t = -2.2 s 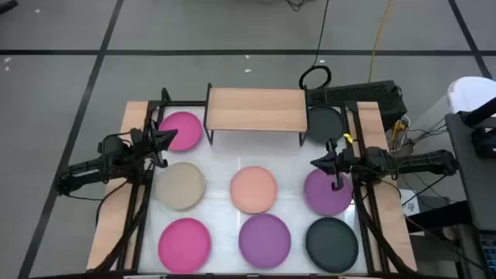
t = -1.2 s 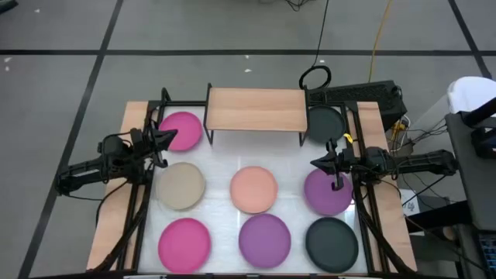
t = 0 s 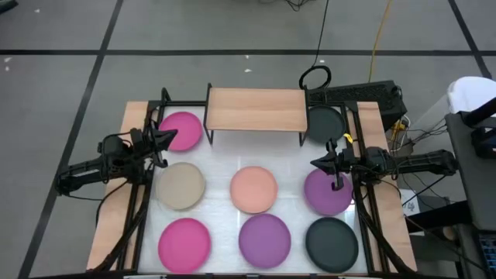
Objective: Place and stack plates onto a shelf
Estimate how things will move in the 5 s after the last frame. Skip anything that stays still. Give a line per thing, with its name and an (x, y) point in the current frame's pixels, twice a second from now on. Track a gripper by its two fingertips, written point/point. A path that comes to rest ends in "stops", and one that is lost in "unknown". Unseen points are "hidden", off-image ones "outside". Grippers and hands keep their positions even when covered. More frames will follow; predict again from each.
robot's right gripper: (310, 162)/(310, 162) (310, 162)/(310, 162) (314, 158)/(314, 158) (313, 148)/(313, 148) (297, 168)/(297, 161) (288, 166)/(290, 158) (314, 148)/(317, 142) (318, 144)/(322, 138) (318, 142)/(322, 137) (320, 144)/(324, 139) (324, 144)/(325, 142)

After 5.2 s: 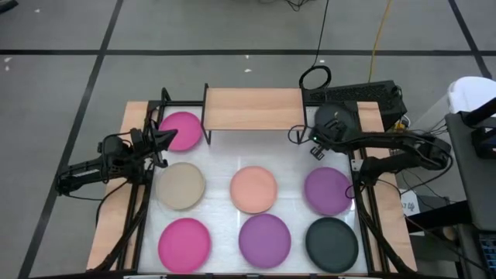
dark green plate: (335, 122) (338, 115) (302, 88) (292, 96) (282, 103) (282, 108) (278, 110) stops
robot's right gripper: (325, 139)/(325, 139) (325, 123)/(325, 123) (296, 110)/(296, 110) (277, 132)/(277, 132) (278, 127)/(278, 127) (277, 127)/(277, 126) (273, 127)/(274, 126) (269, 134)/(270, 130) (266, 128)/(267, 122) (270, 167)/(270, 160) (275, 183)/(275, 176)

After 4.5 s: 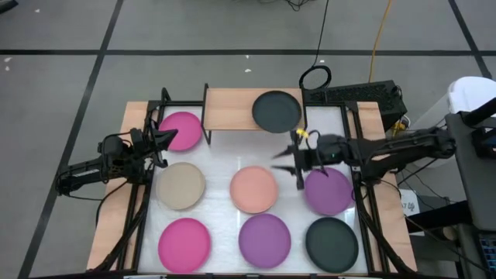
pink plate: (181, 131) (181, 131) (181, 131) (181, 131) (181, 131) (181, 131) (181, 131) (179, 128) (187, 119) (214, 106) (241, 92)
robot's left gripper: (178, 131)/(178, 131) (178, 131)/(178, 131) (173, 128)/(173, 128) (171, 127)/(171, 127) (193, 133)/(193, 133) (191, 143)/(194, 148) (186, 142)/(191, 149) (184, 145)/(186, 148) (183, 135)/(183, 135) (195, 114)/(195, 114) (245, 118)/(245, 119)
robot's right gripper: (270, 167)/(270, 160) (275, 183)/(275, 176) (275, 183)/(275, 176) (275, 183)/(275, 176) (275, 183)/(275, 176) (275, 183)/(275, 176) (275, 183)/(275, 177) (276, 183)/(275, 177) (275, 181)/(275, 175) (287, 176)/(287, 169) (303, 170)/(303, 163)

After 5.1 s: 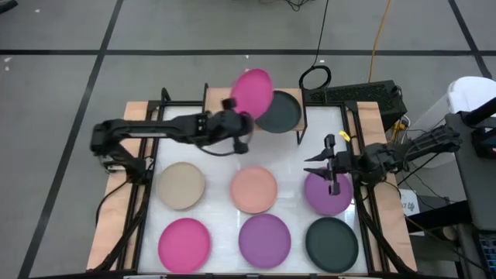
pink plate: (251, 95) (282, 106) (277, 104) (277, 107) stops
robot's left gripper: (253, 119)/(253, 120) (273, 128)/(273, 129) (269, 125)/(269, 126) (269, 121)/(269, 126) (268, 119)/(268, 126) (251, 124)/(253, 134) (232, 157)/(233, 165) (229, 157)/(231, 165) (229, 151)/(231, 159) stops
robot's right gripper: (304, 169)/(304, 162) (307, 167)/(306, 160) (307, 167)/(307, 160) (307, 167)/(306, 160) (306, 168)/(305, 161) (304, 171)/(303, 165) (294, 178)/(294, 172) (282, 184)/(282, 178) (275, 180)/(277, 172) (295, 173)/(299, 167) (301, 184)/(303, 177)

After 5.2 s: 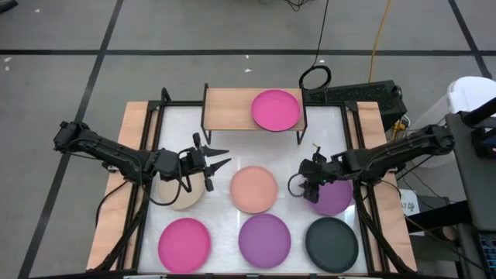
purple plate: (328, 191) (328, 191) (326, 189) (312, 174) (295, 169) (280, 124) (277, 95) (271, 105) (276, 109) stops
robot's left gripper: (229, 152)/(231, 159) (229, 153)/(231, 160) (229, 153)/(231, 160) (229, 153)/(231, 160) (229, 153)/(231, 160) (229, 153)/(231, 160) (229, 153)/(231, 160) (229, 153)/(231, 160) (228, 156)/(230, 163) (223, 177)/(223, 184) (235, 201)/(232, 206)
robot's right gripper: (299, 185)/(301, 177) (301, 197)/(304, 190) (305, 196)/(309, 189) (307, 195)/(307, 195) (297, 194)/(297, 194) (280, 143)/(280, 143) (272, 120)/(272, 120) (269, 124)/(270, 121) (272, 130)/(275, 123) (280, 166)/(281, 158) (287, 174)/(288, 165)

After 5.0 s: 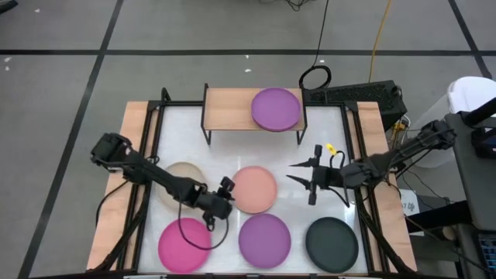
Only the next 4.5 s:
peach plate: (253, 189) (254, 188) (255, 156) (269, 102) (272, 103) (275, 105) stops
robot's left gripper: (235, 200)/(232, 205) (238, 197)/(237, 200) (243, 175)/(243, 175) (255, 124)/(255, 125) (260, 119)/(258, 123) (258, 107)/(257, 119) (233, 104)/(237, 119) (223, 141)/(225, 156) (221, 151)/(223, 166) (222, 152)/(223, 166)
robot's right gripper: (287, 174)/(288, 166) (287, 174)/(288, 166) (297, 178)/(298, 169) (301, 175)/(302, 166) (301, 176)/(302, 166) (301, 175)/(302, 165) (302, 167)/(303, 158) (301, 195)/(299, 187) (320, 216)/(320, 210) (323, 221)/(323, 215)

